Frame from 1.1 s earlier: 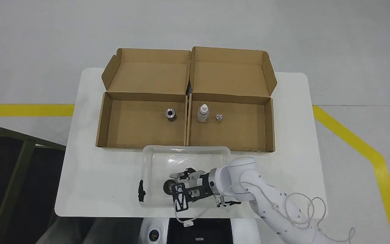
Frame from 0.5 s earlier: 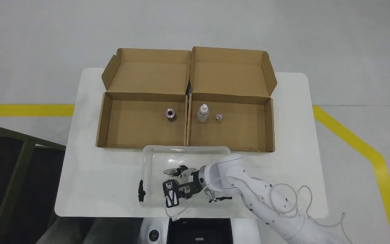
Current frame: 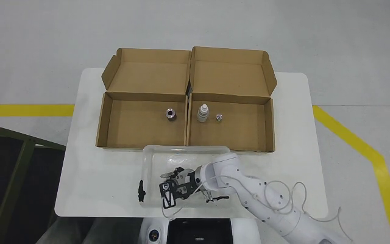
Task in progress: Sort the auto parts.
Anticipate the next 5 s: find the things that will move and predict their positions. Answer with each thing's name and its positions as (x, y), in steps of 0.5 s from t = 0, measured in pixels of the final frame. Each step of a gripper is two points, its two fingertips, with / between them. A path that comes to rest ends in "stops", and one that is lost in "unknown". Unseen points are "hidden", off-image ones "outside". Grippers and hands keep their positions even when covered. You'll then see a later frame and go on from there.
black cylindrical bushing: (171, 187) (167, 179) (164, 172) (162, 162) (162, 146) (162, 136) (163, 130) (165, 128) (167, 128) (169, 128) (171, 129)
robot's right gripper: (170, 198)/(165, 174) (165, 196)/(162, 178) (162, 189)/(159, 169) (159, 173)/(159, 153) (157, 156)/(159, 137) (157, 146)/(159, 127) (158, 138)/(161, 119) (162, 136)/(164, 119) (165, 136)/(166, 120) (167, 137)/(168, 120) (168, 137)/(169, 121)

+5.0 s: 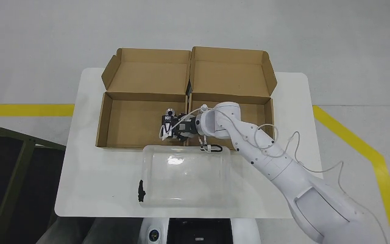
robot's right gripper: (168, 137)/(169, 121) (169, 138)/(169, 120) (167, 140)/(167, 116) (161, 135)/(162, 106) (166, 136)/(169, 100) (191, 138)/(200, 99) (216, 140)/(233, 102) (242, 139)/(269, 104) (271, 140)/(306, 108) (280, 139)/(318, 111) (281, 139)/(319, 112)

